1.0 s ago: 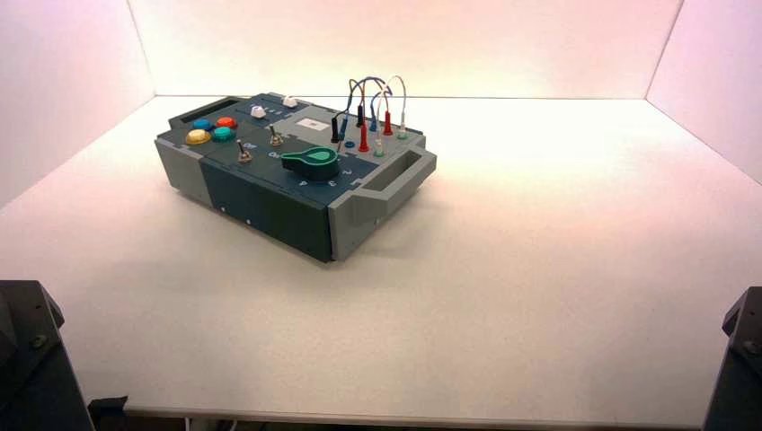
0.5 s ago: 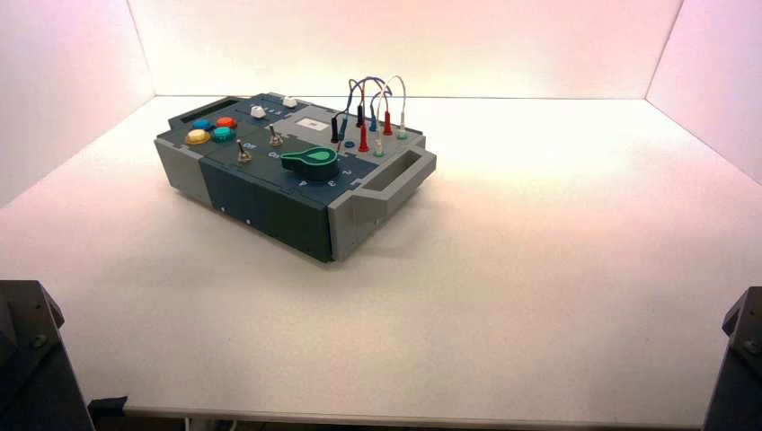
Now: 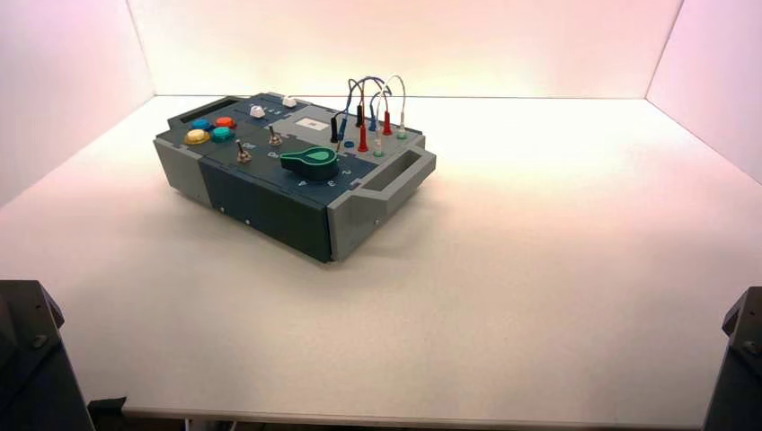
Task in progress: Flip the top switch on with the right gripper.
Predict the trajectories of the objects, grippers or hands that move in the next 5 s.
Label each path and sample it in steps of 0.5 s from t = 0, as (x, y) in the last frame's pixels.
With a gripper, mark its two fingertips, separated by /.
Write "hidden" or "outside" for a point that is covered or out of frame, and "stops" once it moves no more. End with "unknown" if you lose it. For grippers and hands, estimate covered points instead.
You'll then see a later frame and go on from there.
robot's left gripper: outside (193, 69)/(193, 69) (213, 87)/(213, 87) (217, 92)/(217, 92) (215, 96)/(215, 96) (210, 109)/(210, 109) (213, 111)/(213, 111) (215, 113)/(215, 113) stops
robot's right gripper: outside outside outside outside outside outside (377, 26)/(377, 26) (287, 84)/(287, 84) (256, 88)/(257, 88) (265, 98)/(266, 98) (257, 101)/(257, 101)

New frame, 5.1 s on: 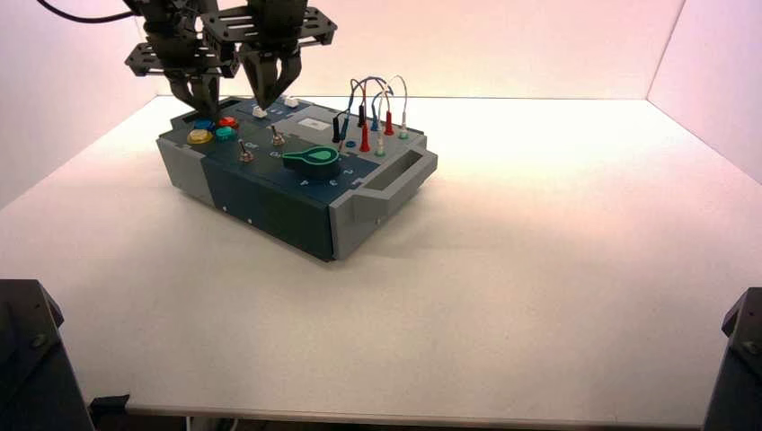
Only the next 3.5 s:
robot's right gripper: (257, 104)/(257, 104) (260, 121)/(260, 121) (260, 130)/(261, 130) (258, 120)/(258, 120) (259, 125)/(259, 125) (265, 128)/(265, 127) (270, 130)/(271, 129) (262, 93)/(263, 93)

